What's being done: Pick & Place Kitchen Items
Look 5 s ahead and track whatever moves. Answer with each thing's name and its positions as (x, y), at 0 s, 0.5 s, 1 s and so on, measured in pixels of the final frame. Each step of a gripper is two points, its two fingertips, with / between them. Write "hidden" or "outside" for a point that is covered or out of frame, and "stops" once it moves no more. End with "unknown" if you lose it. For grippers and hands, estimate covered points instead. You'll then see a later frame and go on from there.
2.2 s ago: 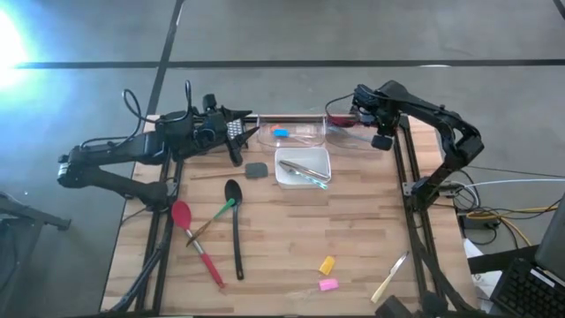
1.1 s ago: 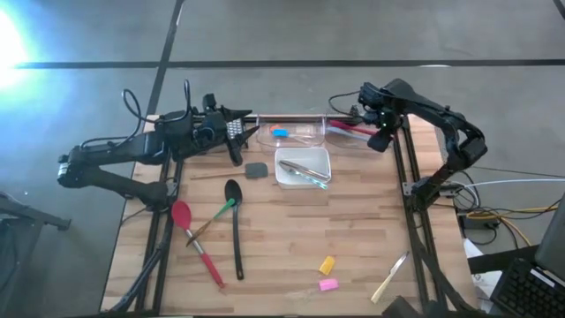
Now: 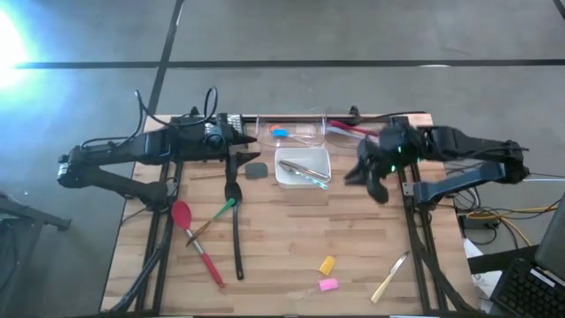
pink silicone brush with clear handle: (315, 289) (315, 289) (315, 289) hidden hidden hidden hidden hidden hidden (320, 209) (318, 196)
robot's left gripper: (257, 140)/(260, 154) (254, 153)/(256, 166) (254, 156)/(257, 169) (254, 157)/(256, 171) (254, 157)/(256, 171) (254, 157)/(256, 171) (254, 157)/(256, 171) (254, 157)/(256, 171) (254, 158)/(257, 171) (270, 160)/(272, 174) (294, 163)/(292, 178)
robot's right gripper: (345, 185)/(344, 181) (330, 250)/(329, 247) (311, 281)/(310, 279) (302, 290)/(302, 288) (302, 299)/(302, 291) (301, 293)/(300, 284) (300, 288)/(300, 284) (300, 286)/(300, 286) (299, 256)/(299, 256) (308, 213)/(308, 213) (318, 189)/(318, 189)

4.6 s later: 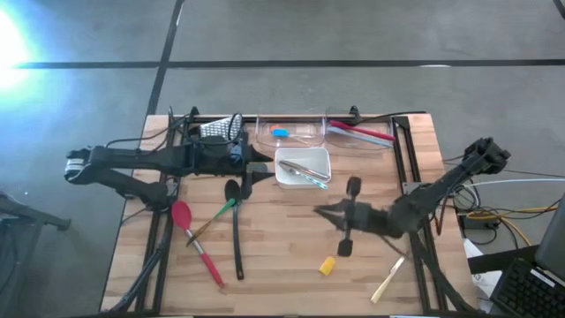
pink silicone brush with clear handle: (320, 209) (318, 193) (316, 180) (316, 180) (317, 180) (318, 179) (306, 160) (297, 118) (297, 122) (297, 127) (296, 130)
robot's left gripper: (274, 160)/(275, 174) (299, 167)/(296, 183) (323, 174)/(317, 190) (329, 184)/(325, 194) (328, 186)/(327, 188) (323, 182)/(323, 184) (303, 159)/(303, 160) (290, 122)/(290, 124) (291, 125)/(291, 126) (287, 127)/(286, 128) (288, 129)/(288, 130)
robot's right gripper: (313, 208)/(313, 208) (317, 187)/(317, 187) (315, 179)/(315, 179) (315, 180)/(315, 180) (315, 181)/(315, 181) (319, 183)/(319, 177) (343, 188)/(344, 178) (344, 185)/(346, 178) stops

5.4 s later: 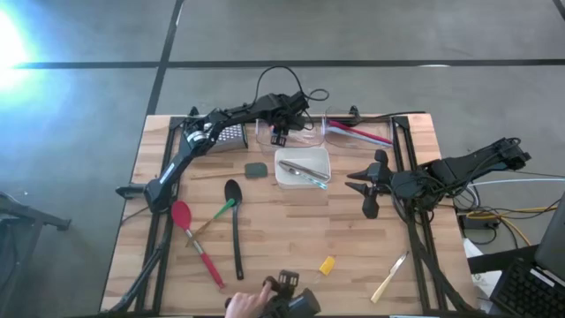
gold knife with green handle: (211, 222) (211, 222) (211, 222) (211, 222) (211, 222) (211, 222) (211, 222) (211, 221) (210, 218) (223, 210) (268, 180)
robot's left gripper: (285, 123)/(284, 128) (287, 111)/(288, 120) (285, 161)/(284, 170) (244, 194)/(244, 204) (226, 200)/(229, 208) (208, 201)/(214, 211) (208, 209)/(214, 219) (210, 214)/(216, 223) (213, 216)/(214, 217) (224, 208)/(225, 210) (276, 177)/(276, 179)

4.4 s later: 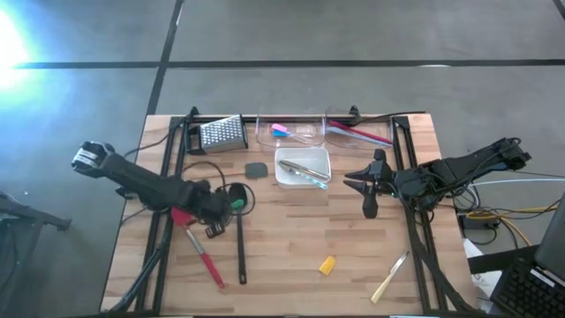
gold knife with green handle: (214, 216) (259, 186) (297, 170) (312, 170) (306, 167) stops
robot's left gripper: (217, 212)/(218, 213) (266, 185)/(266, 187) (309, 169)/(309, 171) (316, 173)/(315, 175) (310, 167)/(310, 169) (307, 165)/(305, 171) (313, 152)/(311, 162) (284, 170)/(280, 182) (248, 202)/(242, 213) (245, 216)/(238, 224) (244, 222)/(236, 227)

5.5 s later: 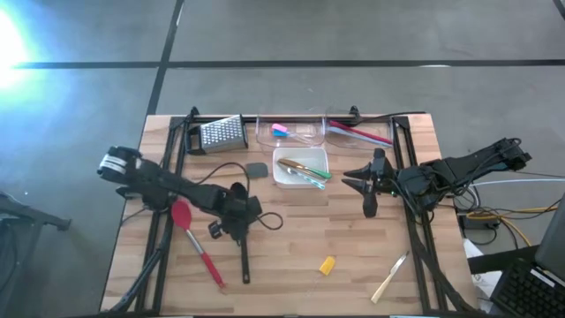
black serving spoon: (242, 231) (249, 231) (268, 220) (283, 196) (294, 177) (303, 173) (298, 176) stops
robot's left gripper: (247, 225)/(239, 229) (249, 223)/(245, 225) (266, 215)/(263, 218) (287, 195)/(286, 199) (295, 176)/(295, 181) (301, 175)/(301, 180) (298, 177)/(297, 182) (287, 172)/(287, 177) (294, 177)/(294, 181) (292, 181)/(292, 185) (292, 178)/(292, 180)
robot's right gripper: (342, 180)/(343, 175) (342, 180)/(343, 176) (342, 181)/(343, 176) (341, 185)/(342, 180) (327, 197)/(328, 190) (315, 194)/(316, 184) (327, 175)/(330, 163) (340, 177)/(342, 164) (330, 177)/(330, 166) (330, 178)/(330, 168) (330, 174)/(330, 173)

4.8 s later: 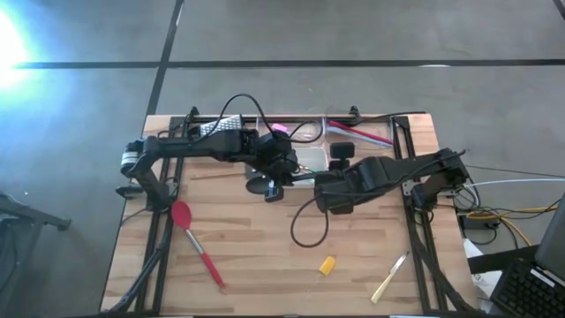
black serving spoon: (294, 178) (299, 170) (319, 156) (360, 135) (371, 131) (370, 129) (366, 130) stops
robot's left gripper: (292, 179)/(292, 183) (292, 176)/(292, 181) (290, 150)/(290, 163) (287, 126)/(289, 141) (283, 124)/(286, 139) (280, 120)/(284, 136) (280, 120)/(284, 136) (281, 119)/(285, 134) (280, 119)/(285, 135) (280, 122)/(284, 137) (278, 125)/(282, 139)
robot's right gripper: (330, 175)/(330, 169) (331, 172)/(331, 172) (351, 168)/(351, 168) (383, 147)/(383, 147) (392, 141)/(392, 140) (389, 135)/(389, 135) (390, 140)/(390, 140) (388, 140)/(388, 139) (387, 141)/(391, 135) (374, 137)/(378, 132) (360, 192)/(360, 187)

